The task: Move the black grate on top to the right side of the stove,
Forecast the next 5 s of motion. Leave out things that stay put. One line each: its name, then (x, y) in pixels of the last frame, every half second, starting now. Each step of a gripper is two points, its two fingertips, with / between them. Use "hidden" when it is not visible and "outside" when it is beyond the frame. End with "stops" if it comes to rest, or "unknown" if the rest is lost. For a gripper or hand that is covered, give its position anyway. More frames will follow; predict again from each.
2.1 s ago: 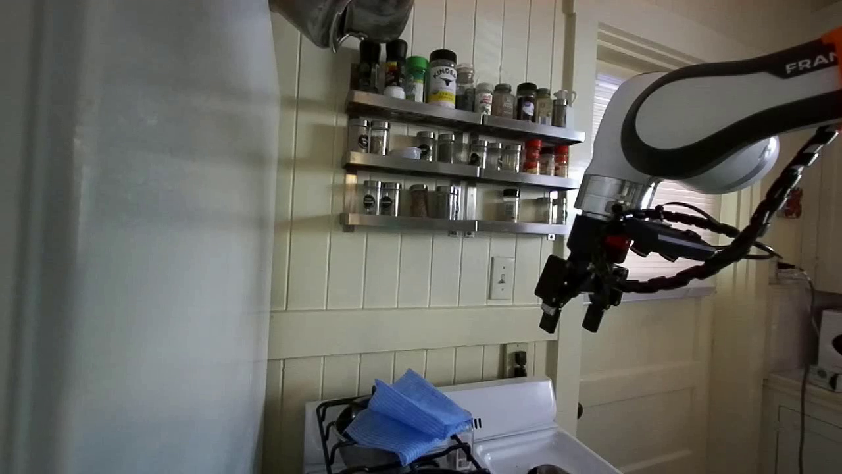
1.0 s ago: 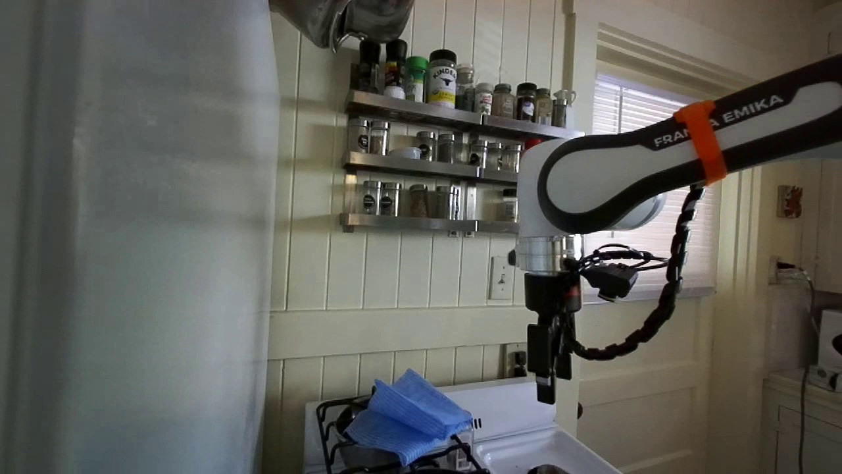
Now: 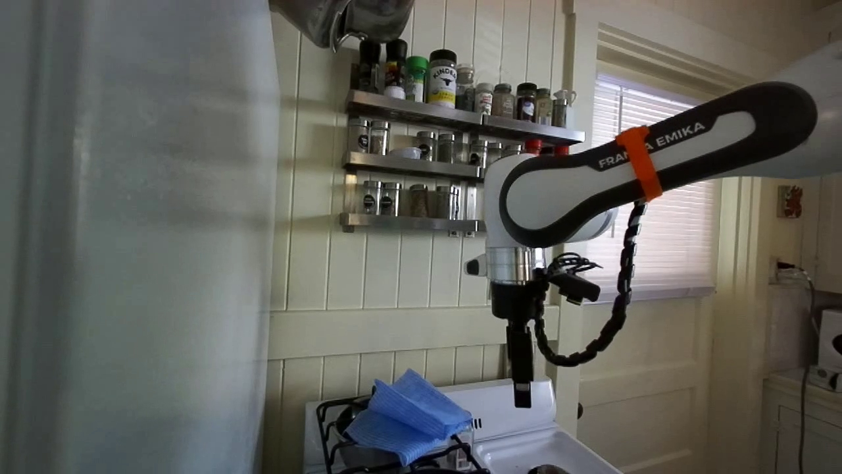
blue cloth: (408, 416) (408, 416) (408, 416) (408, 416) (408, 416) (408, 416) (408, 416) (408, 416) (404, 415) (396, 414) (389, 412)
gripper: (520, 378)/(524, 404) (486, 408)/(501, 439) (459, 416)/(476, 447) (452, 417)/(466, 449) (453, 432)/(465, 471) (482, 422)/(493, 466) (476, 415)/(487, 458) (473, 424)/(484, 467) (469, 431)/(484, 473) (460, 439)/outside (447, 437)/outside

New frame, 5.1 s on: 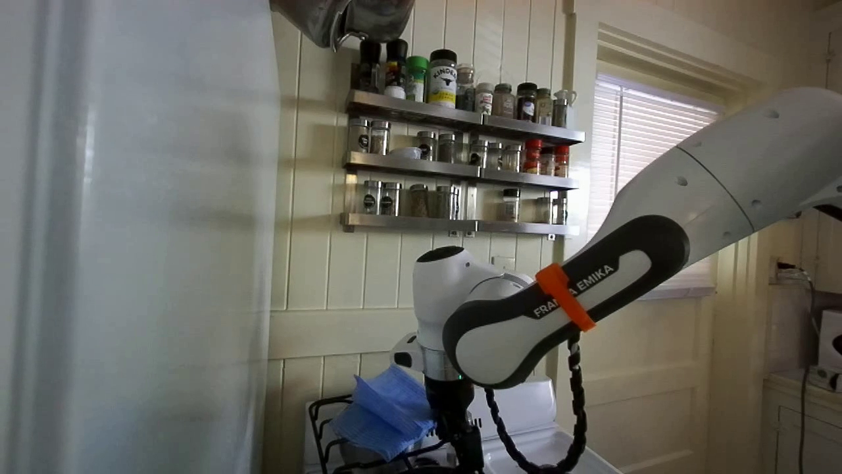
black stove grate: (405, 459) (405, 459) (410, 459) (415, 458) (424, 455) (441, 441) (464, 419) (507, 440) (524, 456) (573, 459) (594, 421)
blue cloth: (388, 412) (388, 412) (393, 410) (394, 402) (396, 389) (411, 376) (429, 356) (465, 380) (472, 399) (515, 403) (538, 351)
gripper: (445, 436)/outside (443, 439)/outside (450, 450)/outside (454, 456)/outside (462, 451)/(462, 452) (478, 442)/(478, 442) (498, 418)/(498, 418) (552, 448)/(552, 448) (559, 466)/(559, 466) outside (622, 419)/(622, 419)

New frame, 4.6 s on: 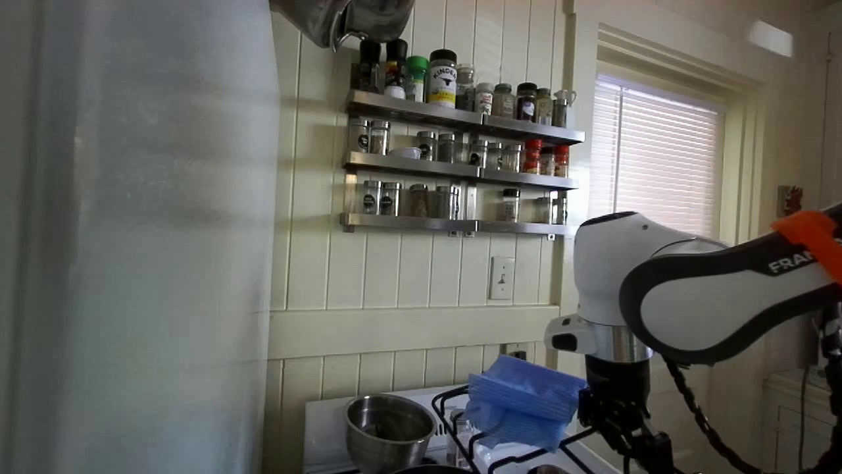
black stove grate: (584, 459) (597, 414) (619, 411) (633, 424) (661, 428) (661, 439) (630, 453) (622, 467) (611, 471) stops
blue cloth: (525, 403) (542, 342) (561, 338) (573, 355) (599, 365) (599, 379) (576, 395) (580, 428) (574, 434) (570, 440) (572, 444)
gripper: (622, 470)/(622, 470) (629, 411)/(629, 411) (643, 406)/(643, 406) (663, 428)/(663, 428) (694, 437)/(694, 437) (694, 446)/(694, 446) (662, 458)/(662, 458) outside outside outside outside

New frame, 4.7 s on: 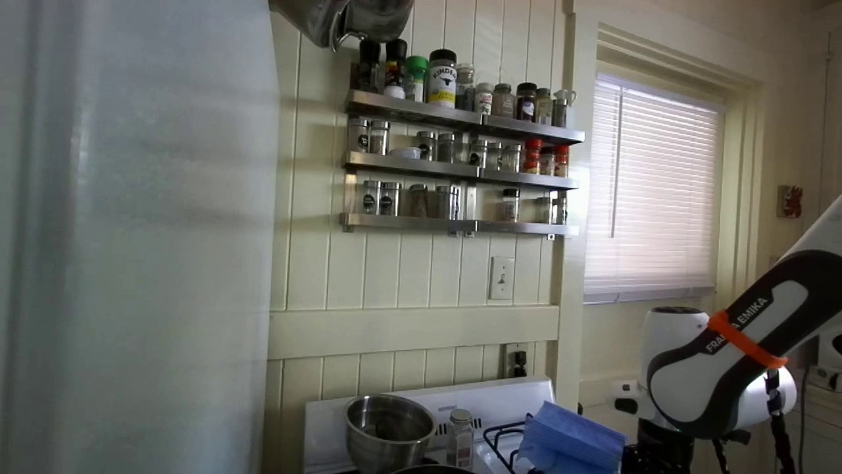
blue cloth: (570, 442) (575, 445) (578, 453) (577, 459) (575, 458) (572, 456) (568, 456) stops

